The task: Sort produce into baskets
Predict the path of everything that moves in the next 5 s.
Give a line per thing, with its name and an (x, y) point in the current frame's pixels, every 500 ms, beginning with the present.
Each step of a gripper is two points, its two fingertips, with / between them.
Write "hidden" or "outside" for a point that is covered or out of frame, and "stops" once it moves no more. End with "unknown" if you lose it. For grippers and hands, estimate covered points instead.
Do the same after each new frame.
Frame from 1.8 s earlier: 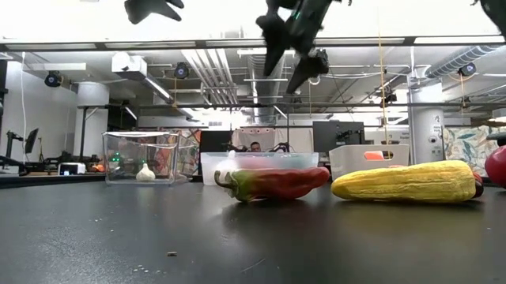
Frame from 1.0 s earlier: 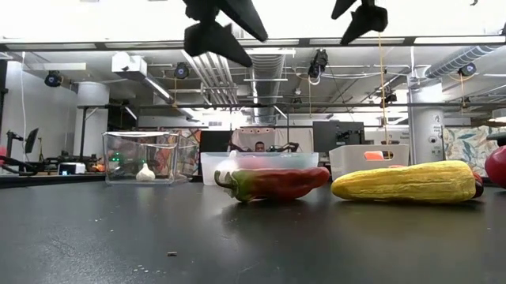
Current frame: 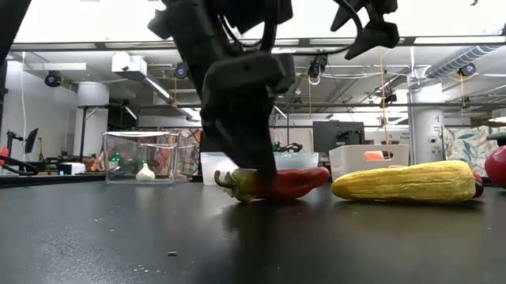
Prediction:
red chili pepper: (274, 184) (275, 182) (262, 111) (249, 86) (242, 127) (245, 150) (247, 160) (249, 171) stops
left gripper: (262, 175)/(272, 184) (257, 195)/(263, 200) (245, 124)/(251, 128) (233, 98)/(239, 101) (227, 128)/(234, 130) (230, 119)/(237, 117) (233, 77)/(239, 66) (235, 35)/(241, 14) (229, 7)/(232, 1) (230, 4)/(232, 0) (225, 12)/(226, 0)
right gripper: (331, 32)/(346, 59) (330, 31)/(345, 59) (327, 15)/(335, 48) (325, 6)/(330, 40) (327, 9)/(338, 44) (345, 36)/(362, 66) (376, 86)/(399, 103) (408, 136)/(437, 141) (421, 171)/(448, 172) (432, 180)/(450, 181) (379, 134)/(398, 133)

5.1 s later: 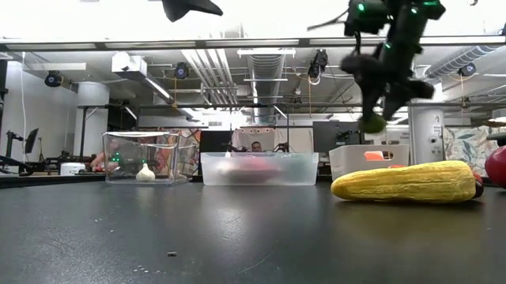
round green fruit: (372, 123) (354, 112) (354, 137) hidden hidden hidden hidden hidden hidden hidden hidden
left gripper: (223, 14)/(225, 0) (213, 19)/(213, 0) (213, 18)/(213, 0) (213, 19)/(213, 0) (212, 21)/(213, 0) (239, 51)/(243, 33) (274, 89)/(281, 74) (308, 127)/(318, 115) (332, 151)/(344, 140) (355, 161)/(369, 149) (367, 178)/(382, 175)
right gripper: (365, 122)/(385, 121) (347, 110)/(363, 111) (346, 135)/(360, 135) (341, 142)/(359, 143) (356, 115)/(375, 121) (374, 91)/(391, 102) (391, 68)/(406, 85) (408, 46)/(420, 68) (412, 41)/(423, 65) stops

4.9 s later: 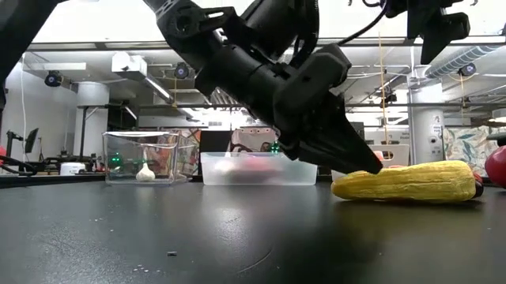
yellow corn cob: (406, 182) (404, 182) (353, 139) (293, 106) (265, 126) (263, 139) (261, 151) (260, 161) stops
red strawberry: (466, 181) (466, 181) (466, 181) (466, 181) (466, 181) (466, 181) (466, 181) (466, 181) (466, 181) (466, 181) (446, 165)
left gripper: (367, 175)/(382, 170) (367, 190)/(380, 192) (321, 143)/(331, 143) (272, 108)/(278, 108) (250, 123)/(256, 122) (254, 112)/(260, 109) (257, 102)/(265, 96) (259, 84)/(266, 74) outside outside outside
right gripper: (412, 41)/(423, 65) (411, 42)/(424, 66) (407, 42)/(420, 67) (399, 42)/(413, 66) (395, 48)/(411, 70) (402, 66)/(421, 83) (410, 83)/(431, 95) (429, 109)/(448, 115) (445, 145)/(459, 148) (461, 181)/(469, 181) (443, 163)/(451, 161)

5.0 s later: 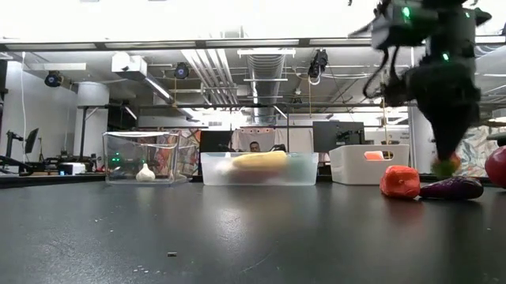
red strawberry: (446, 165) (388, 126) (363, 119) hidden hidden hidden hidden hidden hidden hidden hidden
orange carrot: (400, 182) (400, 182) (400, 182) (400, 182) (400, 182) (400, 182) (400, 182) (397, 182) (382, 181) (360, 168) (321, 136)
left gripper: outside outside outside outside (236, 0)/(245, 0) (294, 57)/(310, 45) (350, 129)/(379, 114) (344, 175)/(385, 167) (355, 185)/(402, 182) (355, 177)/(390, 179) (325, 142)/(335, 147)
right gripper: (443, 163)/(451, 161) (385, 123)/(393, 122) (359, 116)/(367, 115) (370, 143)/(382, 143) (364, 123)/(379, 129) (361, 87)/(374, 99) (357, 50)/(370, 65) (354, 46)/(364, 63) (353, 47)/(363, 64) (352, 50)/(363, 66) (355, 55)/(366, 69)

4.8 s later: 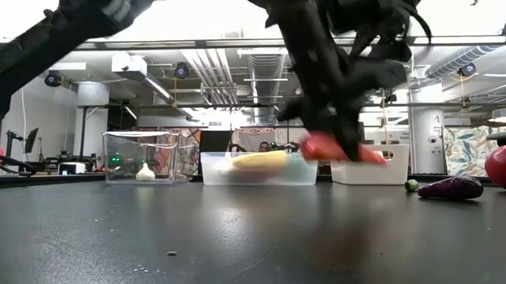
orange carrot: (339, 149) (294, 116) (264, 105) (257, 129) (249, 152) (246, 161) stops
small green vegetable: (411, 185) (411, 185) (411, 185) (411, 185) (411, 185) (411, 185) (411, 185) (411, 185) (414, 186) (398, 169) (359, 100)
left gripper: (345, 156)/(357, 162) (294, 121)/(302, 125) (263, 98)/(270, 99) (263, 91)/(270, 89) (263, 85)/(270, 80) (264, 49)/(268, 38) (265, 19)/(266, 2) (264, 29)/(268, 8) (245, 21)/(250, 0) (243, 43)/(248, 16) (255, 44)/(258, 15)
right gripper: (353, 54)/(364, 68) (358, 58)/(368, 70) (362, 61)/(373, 73) (366, 64)/(379, 75) (369, 66)/(384, 77) (379, 86)/(400, 97) (392, 122)/(417, 131) (402, 166)/(425, 167) (408, 192)/(429, 191) (396, 173)/(409, 173) (357, 101)/(362, 104)

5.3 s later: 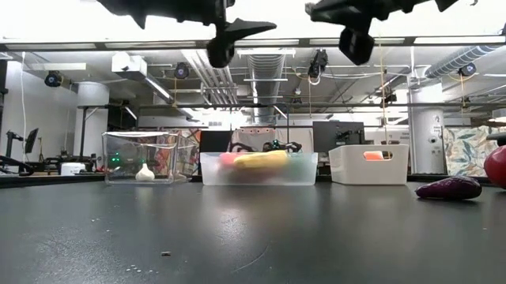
small green vegetable: (315, 11) (314, 8) (315, 9) (314, 10) (314, 11) (313, 13) (313, 15) (202, 76) (154, 117) (148, 144) (142, 171)
left gripper: (277, 26)/(273, 0) (301, 16)/(293, 0) (307, 23)/(301, 0) (309, 15)/(304, 0) (316, 14)/(314, 0) (318, 16)/(317, 2) (320, 17)/(321, 4) (206, 79)/(210, 73) (169, 100)/(175, 95) (183, 94)/(190, 85) (196, 87)/(205, 75)
right gripper: (311, 9)/(311, 17) (308, 3)/(309, 14) (308, 4)/(309, 16) (308, 5)/(309, 17) (309, 6)/(310, 19) (314, 10)/(313, 30) (318, 14)/(317, 40) (325, 34)/(328, 62) (352, 62)/(356, 84) (391, 95)/(397, 106) (431, 128)/(438, 128)

